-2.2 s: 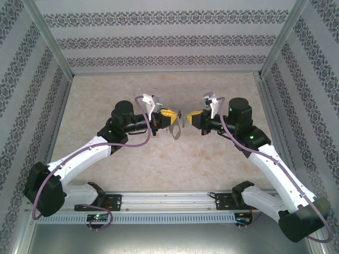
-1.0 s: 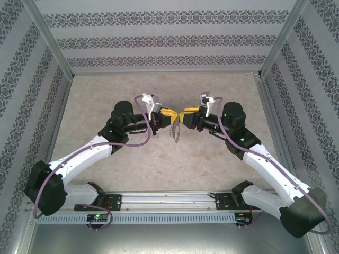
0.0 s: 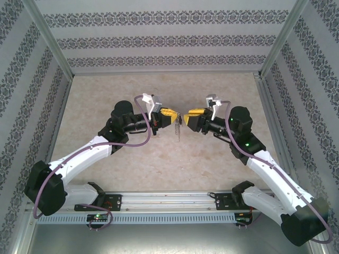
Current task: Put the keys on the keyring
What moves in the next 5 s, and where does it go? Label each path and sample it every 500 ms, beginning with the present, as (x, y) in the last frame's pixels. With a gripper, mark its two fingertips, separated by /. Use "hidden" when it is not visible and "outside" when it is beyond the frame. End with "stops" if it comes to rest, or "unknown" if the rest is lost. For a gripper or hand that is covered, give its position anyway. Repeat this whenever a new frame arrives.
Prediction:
metal plate with small rings: (178, 128) (174, 132) (172, 135) (174, 131) (182, 125) (182, 123) (184, 124) (179, 128) (178, 124) (177, 125) (176, 127)
robot's left gripper: (177, 115)/(177, 115) (177, 115)/(177, 115) (176, 115)/(177, 115) (176, 115)/(177, 115) (177, 113)/(177, 113) (181, 111)/(181, 111) (181, 110)/(181, 111) (180, 110)/(180, 110) (173, 104)/(178, 114) (172, 106)/(176, 116) (174, 110)/(176, 119)
robot's right gripper: (184, 117)/(189, 113) (179, 118)/(182, 115) (183, 118)/(183, 118) (179, 121)/(179, 121) (192, 113)/(195, 110) (186, 109)/(188, 106) (183, 110)/(184, 108) (182, 110)/(183, 110) (184, 109)/(184, 109) (182, 111)/(182, 111) (179, 113)/(179, 113)

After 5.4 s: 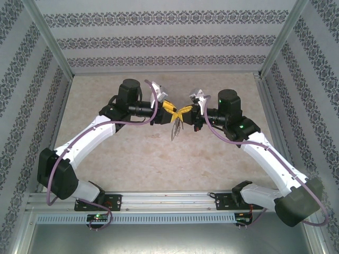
metal plate with small rings: (175, 129) (176, 129) (176, 128) (176, 126) (172, 124) (173, 125) (170, 123) (175, 124) stops
black-headed key: (182, 124) (182, 122) (181, 121) (177, 117) (177, 115) (178, 114) (175, 118) (178, 118) stops
small silver keyring: (177, 113) (177, 113) (177, 112) (177, 110) (177, 108) (177, 108) (177, 110) (177, 108) (177, 107) stops
robot's left gripper: (176, 110)/(177, 116) (177, 114)/(177, 115) (176, 113)/(176, 114) (176, 110)/(176, 110) (176, 108)/(176, 109) (176, 108)/(176, 109) (175, 109)/(176, 110) (176, 107)/(176, 107) stops
robot's right gripper: (178, 114)/(178, 114) (178, 113)/(178, 113) (177, 113)/(180, 108) (181, 117)/(185, 111) (174, 120)/(176, 117) (176, 118)/(176, 118) (171, 125)/(171, 125) (185, 122)/(189, 118) (185, 108)/(189, 105) (177, 109)/(179, 107) (177, 107)/(177, 107)

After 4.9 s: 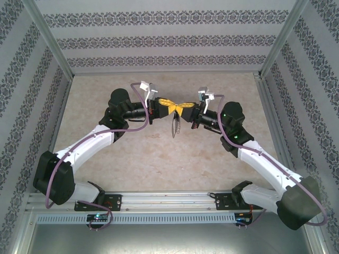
metal plate with small rings: (176, 125) (176, 119) (177, 113) (178, 110) (178, 110) (175, 110) stops
black-headed key: (177, 117) (177, 112) (177, 107) (178, 103) stops
small silver keyring: (176, 106) (177, 102) (177, 97) (178, 94) stops
robot's left gripper: (175, 106)/(175, 106) (168, 96)/(173, 107) (158, 86)/(170, 101) (160, 80)/(172, 91) (168, 79)/(173, 89) (172, 90)/(174, 94) (175, 89)/(175, 92) (175, 91)/(175, 93) (175, 91)/(176, 92) (176, 95)/(176, 97) (176, 92)/(176, 94)
robot's right gripper: (177, 108)/(177, 108) (178, 104)/(178, 104) (180, 97)/(180, 97) (180, 94)/(180, 94) (180, 94)/(180, 94) (180, 94)/(180, 94) stops

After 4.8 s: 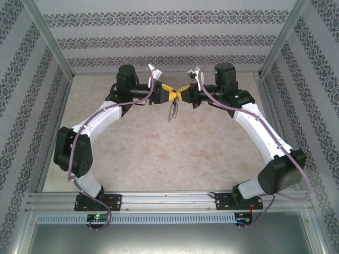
metal plate with small rings: (173, 110) (174, 107) (173, 107) (172, 107) (170, 106) (167, 105) (167, 104) (167, 103) (167, 102) (165, 106) (166, 109)
robot's left gripper: (176, 92)/(176, 95) (176, 93)/(176, 94) (174, 93)/(174, 94) (172, 90)/(172, 90) stops
robot's right gripper: (177, 93)/(177, 93) (177, 93)/(177, 93) (177, 96)/(180, 92) (179, 107)/(183, 103) (171, 105)/(175, 100) (171, 102)/(171, 102) (164, 105)/(164, 105) (180, 106)/(183, 103) (181, 91)/(184, 88) (173, 88)/(175, 87) (169, 103)/(171, 101)

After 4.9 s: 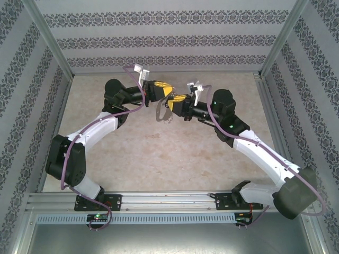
metal plate with small rings: (164, 109) (174, 108) (174, 105) (173, 104) (168, 110) (170, 110) (177, 103) (180, 110) (178, 111) stops
black-headed key: (169, 101) (176, 97) (174, 100) (175, 100) (175, 101) (175, 101) (180, 101) stops
small silver keyring: (173, 89) (173, 88) (174, 88) (174, 88) (173, 88) (173, 88) (177, 91) (177, 96) stops
robot's left gripper: (171, 88)/(171, 88) (171, 88)/(171, 88) (171, 88)/(171, 88) (172, 88)/(172, 88) (172, 88)/(172, 89) (172, 88)/(173, 89) (172, 91)/(175, 97) (172, 95)/(175, 102) (176, 94)/(176, 99) (177, 94)/(177, 96) (177, 95)/(177, 95)
robot's right gripper: (169, 102)/(170, 100) (182, 93)/(184, 91) (177, 88)/(179, 87) (175, 89)/(177, 87) (173, 90)/(174, 90) (175, 90)/(175, 90) (178, 90)/(178, 90) (179, 96)/(179, 96) (178, 96)/(178, 96) (177, 95)/(177, 95) (177, 95)/(178, 93)

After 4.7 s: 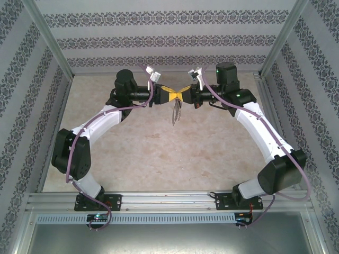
metal plate with small rings: (176, 112) (176, 112) (176, 112) (175, 111) (169, 109) (169, 108) (172, 110) (173, 111) (174, 110) (173, 109) (171, 108)
black-headed key: (180, 104) (180, 104) (180, 104) (178, 105) (174, 107) (174, 106) (174, 104) (175, 103) stops
robot's left gripper: (177, 95)/(177, 96) (177, 95)/(177, 95) (177, 94)/(177, 94) (177, 93)/(177, 93) (176, 94)/(176, 94) (175, 92)/(175, 92) (175, 92)/(175, 92) (175, 92)/(175, 92) (175, 90)/(175, 90) (174, 89)/(175, 89) (174, 87)/(175, 91)
robot's right gripper: (177, 95)/(177, 95) (181, 95)/(185, 91) (184, 101)/(189, 97) (180, 102)/(180, 102) (175, 104)/(176, 104) (170, 104)/(171, 102) (177, 111)/(178, 110) (179, 108)/(182, 106) (185, 90)/(187, 90) (177, 91)/(178, 91) (179, 91)/(179, 91)

